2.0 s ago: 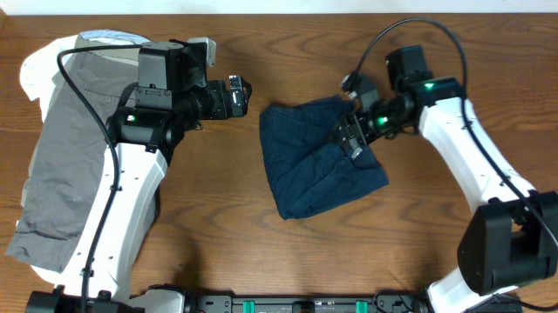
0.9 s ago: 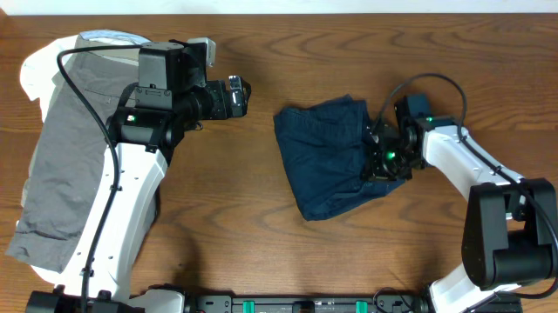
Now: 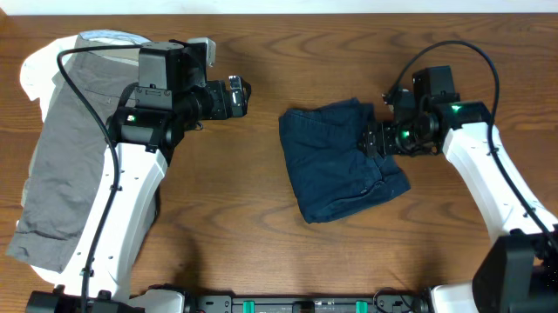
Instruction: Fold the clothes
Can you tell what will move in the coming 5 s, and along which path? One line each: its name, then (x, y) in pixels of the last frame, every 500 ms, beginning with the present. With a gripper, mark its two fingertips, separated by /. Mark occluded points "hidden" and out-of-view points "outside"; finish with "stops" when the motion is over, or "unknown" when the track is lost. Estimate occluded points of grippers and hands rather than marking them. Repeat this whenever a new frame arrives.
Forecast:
folded navy shorts: (340, 160) (340, 160) (346, 158) (353, 143) (410, 90) (454, 71) (458, 63) stops
robot's right gripper: (359, 145)/(396, 145) (355, 149)/(390, 147) (361, 145)/(390, 142) (378, 127)/(378, 127) (452, 101)/(452, 102) (477, 97)/(476, 100) (485, 74)/(479, 92) (491, 46)/(501, 82) (487, 22)/(522, 49) (354, 71)/(399, 63) (341, 122)/(384, 110)

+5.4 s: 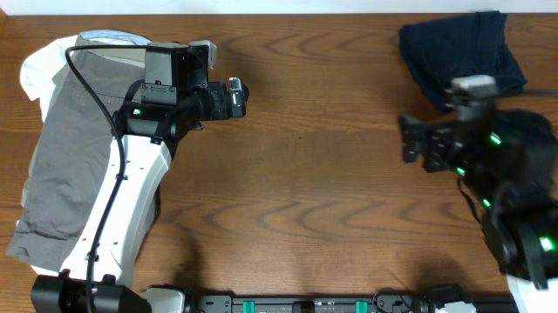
robot's left gripper: (205, 92)/(247, 92) (205, 92)/(247, 92) (205, 92)/(247, 92) (205, 92)/(247, 92) (205, 92)/(247, 92) (205, 92)/(247, 92) (201, 94)/(243, 94) (191, 83)/(235, 84) (182, 102)/(229, 109) (175, 134)/(224, 146) (163, 158)/(212, 167)
robot's right gripper: (403, 116)/(458, 107) (431, 122)/(489, 118) (416, 161)/(467, 158) (411, 172)/(459, 170) stops

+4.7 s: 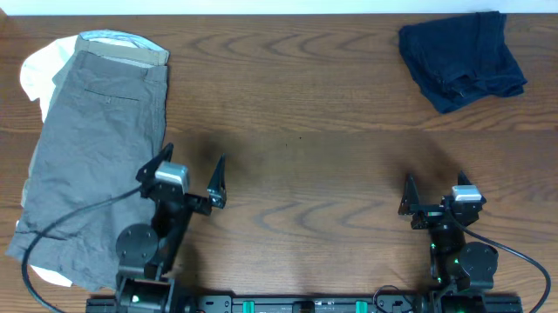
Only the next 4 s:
robot's left gripper: (172, 145)/(221, 157) (157, 161)/(206, 169) (157, 165)/(206, 172) (160, 173)/(207, 179) stops

